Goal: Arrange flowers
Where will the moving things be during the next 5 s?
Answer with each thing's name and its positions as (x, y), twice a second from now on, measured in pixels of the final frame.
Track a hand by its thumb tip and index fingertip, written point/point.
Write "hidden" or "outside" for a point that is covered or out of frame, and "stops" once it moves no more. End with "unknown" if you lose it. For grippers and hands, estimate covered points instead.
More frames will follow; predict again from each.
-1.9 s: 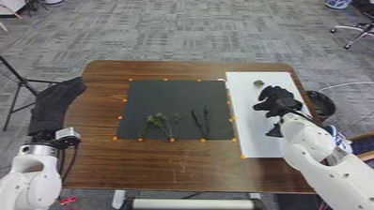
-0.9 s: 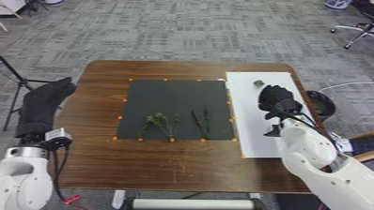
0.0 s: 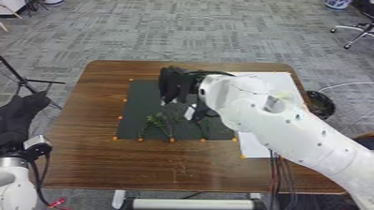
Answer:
white flower: (166, 104) (131, 121) (127, 125) (130, 126) stops
left hand: (49, 101)/(45, 93) (59, 95)/(55, 88) (67, 92)/(63, 85) (71, 90)/(67, 83) (70, 91)/(67, 84) (70, 94)/(66, 86) (69, 97)/(65, 88) (72, 96)/(68, 87) (75, 94)/(71, 86) (71, 94)/(67, 86) (72, 97)/(68, 89)
right hand: (167, 102)/(162, 98) (132, 120)/(127, 115) (127, 124)/(122, 119) (128, 123)/(124, 118) (130, 123)/(126, 117) (132, 127)/(129, 117) (135, 130)/(132, 117) (133, 134)/(129, 119) (129, 136)/(124, 121) (130, 135)/(127, 120) (137, 130)/(134, 116)

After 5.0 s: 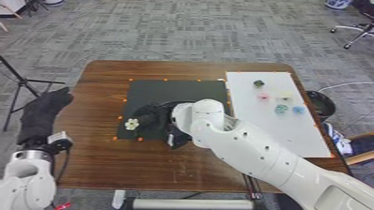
teal flower cluster: (282, 109) (282, 109) (282, 109) hidden (282, 109) (282, 109) (282, 109) (282, 109) (283, 109) (258, 93) (196, 90)
left hand: (72, 97)/(68, 89) (72, 95)/(68, 86) (72, 95)/(68, 87) (70, 98)/(66, 90) (63, 96)/(58, 88) (63, 95)/(57, 87) (65, 96)/(60, 87) (68, 97)/(63, 89) (68, 97)/(64, 89) (52, 93)/(46, 85) (50, 93)/(44, 84)
right hand: (137, 130)/(134, 116) (134, 130)/(130, 117) (130, 130)/(127, 116) (141, 89)/(141, 77) (242, 58)/(245, 43) (274, 78)/(276, 65) (281, 104)/(281, 95) (279, 114)/(278, 105) (283, 112)/(281, 108) (259, 94)/(257, 90) (196, 89)/(193, 86)

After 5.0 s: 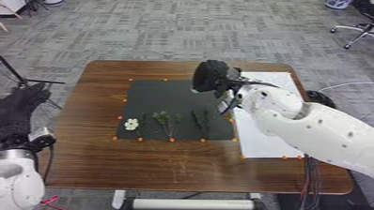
teal flower cluster: (196, 90) (141, 82) (136, 101) (139, 104) (142, 107) (145, 109) (147, 109) (150, 103) (149, 104) (147, 105) (145, 106)
left hand: (50, 93)/(44, 84) (56, 92)/(51, 83) (68, 92)/(64, 83) (74, 90)/(69, 81) (79, 88)/(75, 79) (81, 88)/(76, 80) (84, 89)/(79, 80) stops
right hand: (196, 89)/(193, 86) (143, 82)/(137, 78) (136, 100)/(131, 97) (140, 104)/(135, 100) (143, 107)/(138, 104) (146, 110)/(141, 106) (147, 110)/(143, 106) (151, 107)/(146, 101) (147, 107)/(144, 99) (148, 108)/(146, 98) (148, 108)/(148, 98)

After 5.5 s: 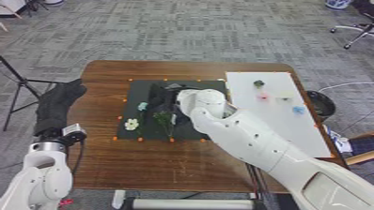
blue flower: (299, 110) hidden hidden (299, 110) (299, 110) (300, 111) (289, 98) (218, 83) (161, 85) (159, 103) (155, 108)
left hand: (85, 89)/(81, 80) (86, 89)/(80, 79) (85, 88)/(79, 79) (84, 88)/(78, 79) (76, 99)/(69, 90) (74, 102)/(68, 92) (66, 100)/(59, 90) (65, 97)/(59, 88) (74, 96)/(68, 88) (74, 98)/(68, 90) (77, 97)/(72, 89)
right hand: (149, 109)/(150, 98) (173, 67)/(172, 52) (247, 61)/(249, 45) (284, 92)/(292, 81) (294, 111)/(302, 103) (296, 115)/(301, 108) (286, 100)/(289, 95) (218, 83)/(217, 78) (162, 85)/(158, 79) (160, 103)/(157, 97) (155, 108)/(154, 102)

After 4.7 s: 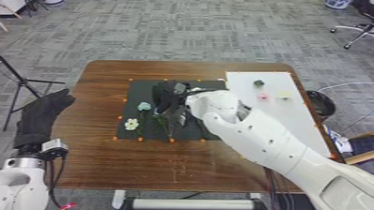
pink flower: (264, 97) (264, 97) (264, 97) (264, 97) (264, 97) hidden hidden (267, 97) (265, 94) (233, 91) (200, 90)
left hand: (74, 99)/(68, 90) (79, 96)/(74, 88) (80, 96)/(75, 88) (81, 96)/(75, 88) (80, 98)/(75, 89) (78, 97)/(73, 89) (79, 93)/(74, 85) (77, 93)/(72, 85) (72, 95)/(67, 86) (76, 95)/(71, 86) (79, 94)/(75, 85)
right hand: (160, 111)/(156, 104) (153, 106)/(152, 100) (157, 109)/(154, 103) (157, 110)/(154, 102) (184, 87)/(183, 70) (234, 87)/(240, 74) (255, 98)/(257, 90) (267, 99)/(265, 94) (265, 96)/(263, 92) (235, 92)/(231, 87) (202, 89)/(196, 85)

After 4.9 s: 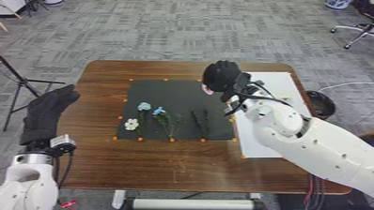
pink flower: (208, 89) (167, 95) (173, 111) (176, 110) (175, 110) (174, 114) stops
pale yellow flower: (285, 96) (285, 96) (285, 96) (285, 96) (285, 96) (285, 96) (285, 96) hidden (285, 96) (285, 93) (264, 78)
left hand: (78, 94)/(74, 86) (84, 92)/(79, 83) (80, 92)/(75, 83) (81, 93)/(76, 85) (84, 91)/(80, 83) (85, 90)/(80, 81) (82, 91)/(78, 82) (79, 93)/(75, 85) stops
right hand: (210, 88)/(205, 83) (169, 94)/(162, 90) (175, 111)/(168, 107) (177, 109)/(171, 105) (176, 112)/(169, 107) (172, 111)/(165, 103) (179, 89)/(174, 73) (241, 80)/(244, 60) (274, 98)/(279, 82) (284, 94)/(285, 86) (268, 77)/(266, 72)

